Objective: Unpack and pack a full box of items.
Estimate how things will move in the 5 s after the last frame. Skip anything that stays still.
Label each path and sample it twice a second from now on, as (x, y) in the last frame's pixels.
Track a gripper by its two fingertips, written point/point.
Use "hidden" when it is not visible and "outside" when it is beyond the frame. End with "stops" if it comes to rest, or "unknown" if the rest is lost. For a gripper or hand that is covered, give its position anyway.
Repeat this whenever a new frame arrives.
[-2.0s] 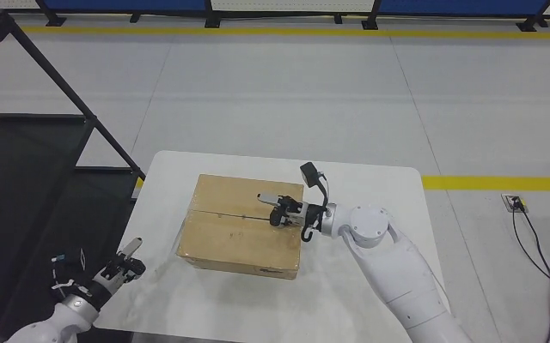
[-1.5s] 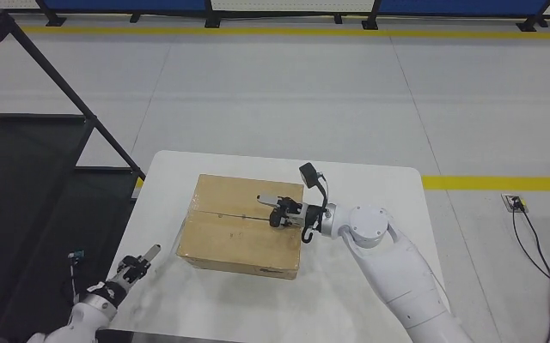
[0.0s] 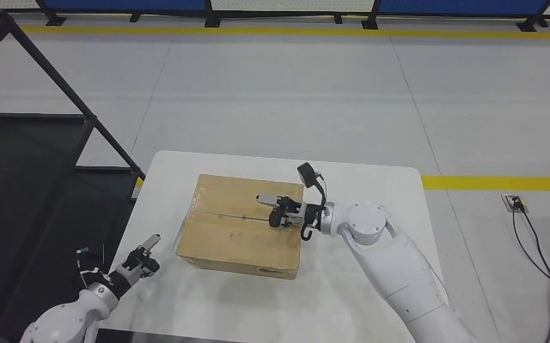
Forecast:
clear packing tape strip: (181, 234) (181, 234) (181, 232) (174, 227) (168, 222) (158, 214) (140, 205) (138, 202) (158, 205) (177, 205) (197, 205)
robot's left gripper: (152, 262)/(157, 234) (171, 263)/(162, 223) (180, 251)/(167, 212) (167, 226)/(145, 192) (169, 227)/(149, 195) (166, 212)/(137, 181) (149, 198)/(115, 170) (162, 193)/(141, 169) (181, 191)/(171, 170) (203, 192)/(212, 175) (216, 193)/(232, 179)
robot's right gripper: (258, 196)/(272, 217) (260, 195)/(274, 217) (261, 194)/(274, 215) (261, 194)/(275, 216) (259, 195)/(273, 217) (257, 196)/(272, 217) (256, 197)/(272, 218) (258, 198)/(272, 219) (259, 200)/(272, 220) (261, 206)/(274, 224) (269, 213)/(279, 228)

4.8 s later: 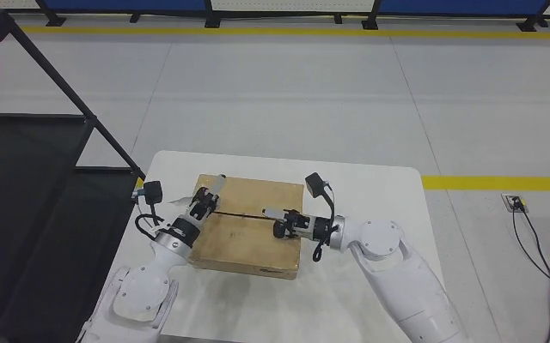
clear packing tape strip: (190, 204) (207, 207) (215, 209) (223, 211) (228, 212) (232, 214) (238, 217) (238, 217) (238, 220) stops
robot's left gripper: (210, 192)/(223, 176) (220, 192)/(239, 180) (227, 187)/(249, 175) (243, 189)/(267, 177) (257, 196)/(284, 188) (255, 196)/(276, 186) (167, 189)/(148, 165) (144, 224)/(127, 200) (159, 223)/(147, 200) (167, 225)/(158, 202) (169, 229)/(162, 205)
robot's right gripper: (265, 210)/(276, 226) (276, 215)/(284, 230) (286, 217)/(289, 229) (293, 217)/(295, 230) (297, 216)/(298, 229) (297, 215)/(298, 228) (299, 202)/(295, 213) (271, 175)/(275, 195) (259, 202)/(270, 220) (262, 209)/(278, 225) (262, 204)/(277, 221)

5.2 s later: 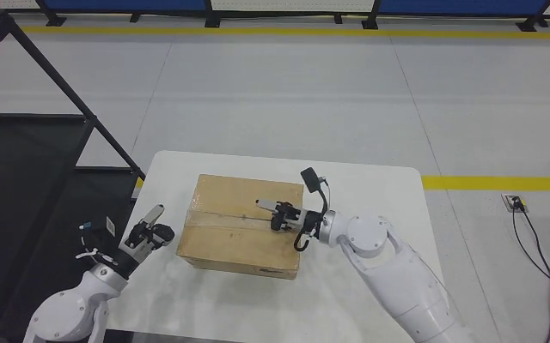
robot's left gripper: (168, 229)/(159, 205) (167, 238)/(161, 212) (181, 246)/(177, 220) (179, 248)/(174, 223) (149, 250)/(134, 223) (137, 254)/(118, 227) (137, 254)/(118, 228) (145, 252)/(128, 225) (153, 251)/(140, 223) (157, 250)/(145, 222) (158, 249)/(145, 222)
robot's right gripper: (257, 200)/(274, 219) (240, 200)/(260, 219) (224, 197)/(245, 217) (210, 195)/(233, 216) (192, 193)/(218, 214) (174, 194)/(203, 215) (168, 204)/(197, 225) (184, 203)/(210, 224) (200, 202)/(222, 224) (214, 203)/(235, 225) (238, 206)/(259, 228)

